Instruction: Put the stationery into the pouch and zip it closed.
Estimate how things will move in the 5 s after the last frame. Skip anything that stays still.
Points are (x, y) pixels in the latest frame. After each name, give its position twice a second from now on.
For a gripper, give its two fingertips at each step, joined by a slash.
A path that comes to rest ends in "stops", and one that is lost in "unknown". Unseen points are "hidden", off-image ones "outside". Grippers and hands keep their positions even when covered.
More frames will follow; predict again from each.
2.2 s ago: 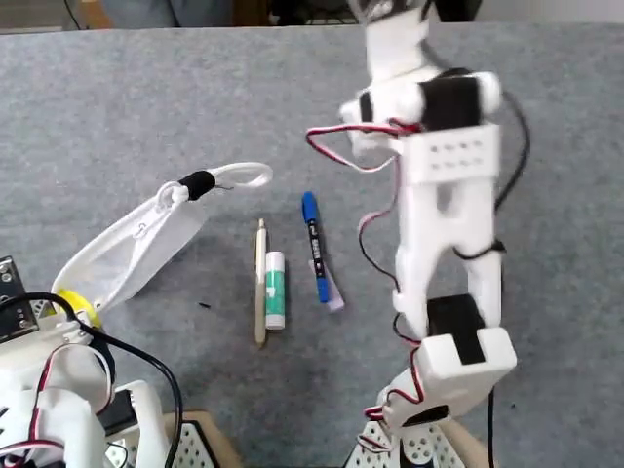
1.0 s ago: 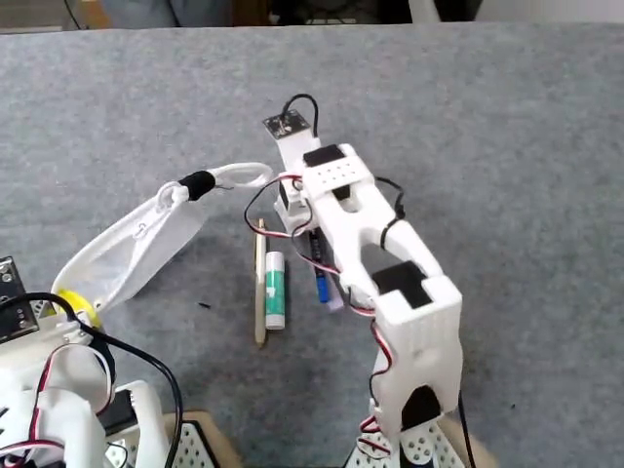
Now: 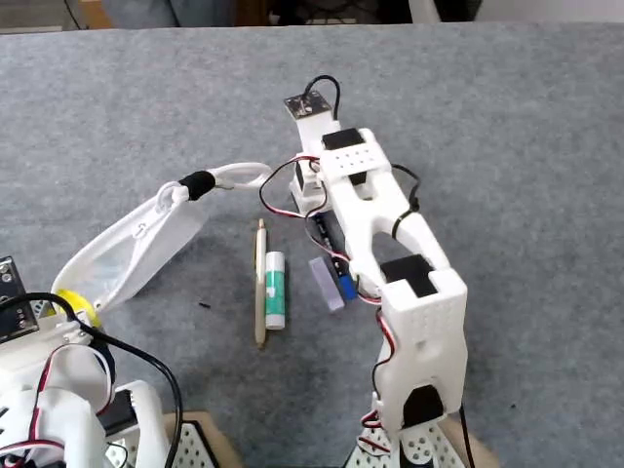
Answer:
blue marker: (331, 248) (313, 192) (226, 155) (124, 175) (73, 195) (83, 191) (92, 203) (132, 244) (146, 259) (162, 272) (156, 276)
white mesh zipper pouch: (135, 249) (135, 249) (135, 249) (135, 249) (135, 249) (135, 249) (135, 249) (135, 249) (150, 249) (165, 253) (145, 257)
left gripper: (54, 294)/(61, 291) (54, 294)/(61, 291) (54, 294)/(61, 291) (53, 294)/(61, 291) (53, 294)/(60, 291) (54, 294)/(61, 291) (54, 294)/(61, 291) (55, 294)/(63, 290) (69, 284)/(79, 280) (80, 274)/(90, 270) (61, 278)/(71, 273)
right gripper: (312, 216)/(324, 212) (289, 156)/(302, 149) (185, 114)/(207, 94) (70, 138)/(95, 108) (11, 156)/(36, 129) (33, 153)/(56, 128) (37, 155)/(66, 125) (75, 144)/(126, 94) (214, 121)/(267, 85) (309, 154)/(362, 132) (344, 196)/(395, 180)

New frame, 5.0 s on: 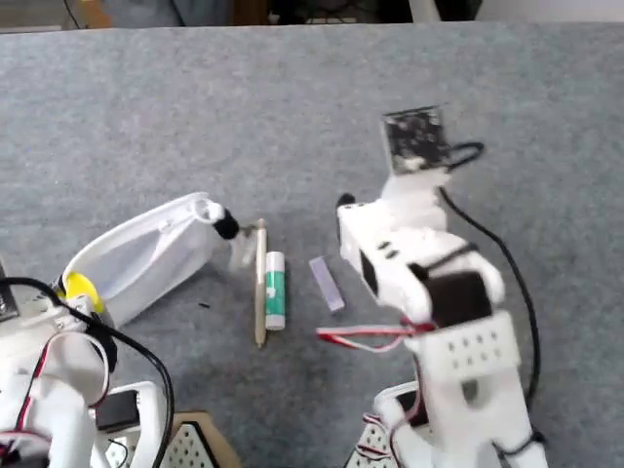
lilac eraser: (327, 284) (327, 284) (327, 284) (327, 284) (320, 286) (298, 271) (253, 233) (207, 206) (171, 220) (187, 216) (183, 222)
white mesh zipper pouch: (145, 257) (142, 257) (139, 257) (137, 256) (137, 256) (142, 257) (155, 260) (164, 261) (162, 261) (163, 266) (172, 267)
left gripper: (61, 278)/(71, 273) (59, 278)/(68, 273) (56, 279)/(65, 274) (54, 279)/(62, 274) (54, 279)/(62, 274) (61, 278)/(70, 273) (79, 275)/(89, 271) (92, 273)/(103, 269) (87, 275)/(98, 271) (88, 281)/(99, 277) (97, 280)/(109, 276)
right gripper: (344, 196)/(395, 180) (328, 220)/(375, 203) (312, 245)/(356, 227) (295, 269)/(336, 250) (298, 270)/(324, 259) (280, 258)/(297, 247) (230, 225)/(251, 203) (179, 201)/(202, 172) (144, 210)/(165, 184) (172, 188)/(192, 174) (166, 197)/(186, 183)

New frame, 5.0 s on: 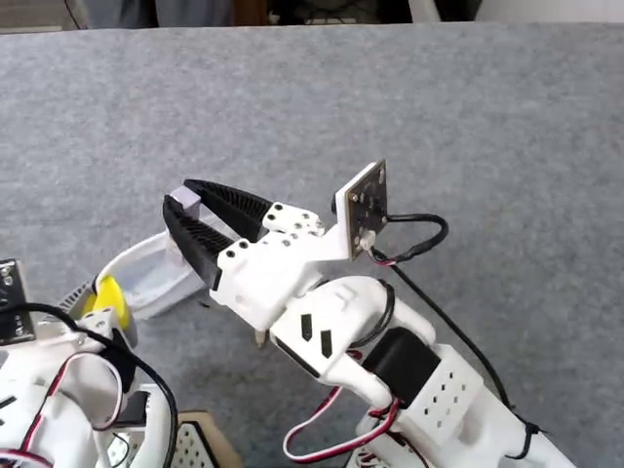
lilac eraser: (182, 221) (191, 236) (181, 274) (169, 265) (153, 261) hidden hidden hidden hidden hidden hidden
cream pen: (260, 283) (260, 283) hidden (260, 283) (260, 283) (260, 283) (263, 278) (271, 265) (263, 237) (249, 203) (235, 170)
green and white glue stick: hidden hidden hidden (275, 291) (275, 291) (275, 291) (280, 290) (296, 286) hidden hidden hidden
white mesh zipper pouch: (171, 267) (189, 272) (186, 271) (169, 266) (154, 262) (151, 261) (151, 261) (149, 261) (156, 261) (166, 263) (177, 264)
left gripper: (97, 280)/(108, 276) (111, 278)/(123, 276) (107, 278)/(118, 276) (88, 280)/(99, 277) (73, 284)/(83, 279) (71, 286)/(81, 281) (71, 286)/(81, 281) (71, 286)/(81, 281) (80, 282)/(90, 278) (92, 278)/(103, 274) (105, 273)/(116, 269)
right gripper: (166, 196)/(185, 181) (173, 217)/(192, 201) (212, 213)/(278, 161) (285, 195)/(367, 154) (286, 260)/(349, 232) (258, 279)/(310, 247) (246, 263)/(284, 240) (256, 240)/(273, 230) (247, 212)/(263, 202) (232, 181)/(253, 167) (217, 151)/(242, 133)

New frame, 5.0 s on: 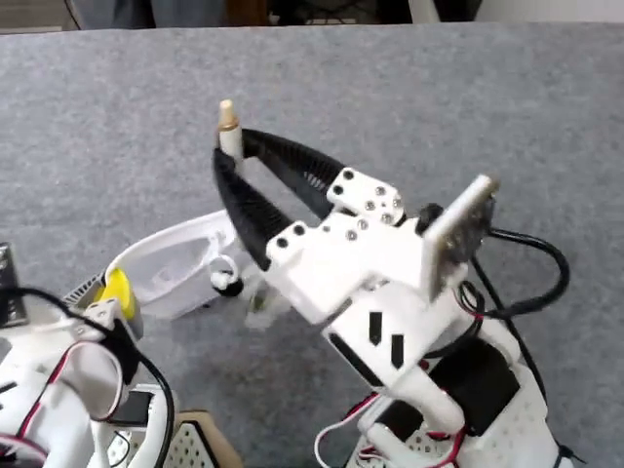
cream pen: (234, 168) (182, 209) (165, 238) (177, 259) (186, 279) (181, 274) stops
left gripper: (105, 273)/(117, 269) (108, 273)/(120, 270) (107, 276)/(118, 273) (105, 280)/(116, 277) (101, 281)/(112, 278) (95, 282)/(105, 278) stops
right gripper: (216, 149)/(242, 131) (150, 194)/(175, 167) (128, 221)/(146, 192) (152, 214)/(193, 164) (230, 211)/(300, 154) (296, 237)/(358, 210) (289, 249)/(342, 224) (290, 265)/(332, 244) (291, 270)/(325, 252) (289, 267)/(316, 252) (285, 267)/(306, 256)

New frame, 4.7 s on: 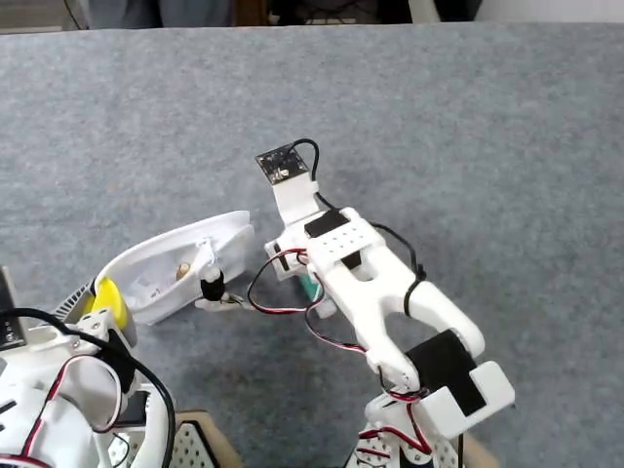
green and white glue stick: (310, 283) (301, 285) (307, 292) (312, 300) (313, 305) (308, 307) (287, 241) (252, 171) (223, 183) (195, 215) (172, 244)
right gripper: (289, 267)/(311, 254) (282, 267)/(302, 256) (286, 276)/(309, 265) (290, 285)/(316, 273) (293, 291)/(317, 279) (291, 291)/(309, 281) (264, 224)/(287, 211) (225, 175)/(272, 144) (197, 191)/(242, 157) (172, 220)/(207, 188) (158, 242)/(190, 207)

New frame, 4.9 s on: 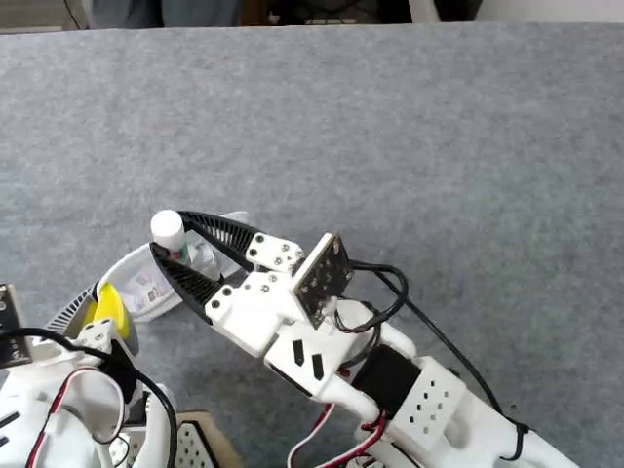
cream pen: hidden hidden hidden (195, 283) (207, 291) (211, 294) (206, 292) (201, 294) (199, 288) (209, 260) (222, 244)
green and white glue stick: (174, 240) (166, 262) (159, 283) (160, 296) (173, 296) (181, 295) (180, 295) (172, 293) (164, 283) (182, 236) (202, 205)
white mesh zipper pouch: (175, 267) (176, 269) (177, 272) (184, 278) (201, 289) (210, 295) (206, 290) (203, 291) (203, 281) (219, 242) (234, 219)
left gripper: (97, 285)/(108, 283) (97, 285)/(109, 283) (97, 285)/(109, 283) (104, 284)/(116, 283) (122, 283)/(133, 283) (132, 281)/(143, 283) (130, 279)/(141, 281) (128, 279)/(168, 281) (110, 284)/(183, 296) (112, 286)/(193, 303) (155, 281)/(226, 306)
right gripper: (152, 244)/(179, 213) (183, 237)/(234, 186) (214, 230)/(289, 159) (242, 243)/(322, 158) (268, 287)/(323, 196) (275, 308)/(309, 231) (257, 294)/(272, 262) (255, 295)/(265, 272) (258, 293)/(269, 270) (277, 262)/(290, 244) (290, 242)/(305, 228)

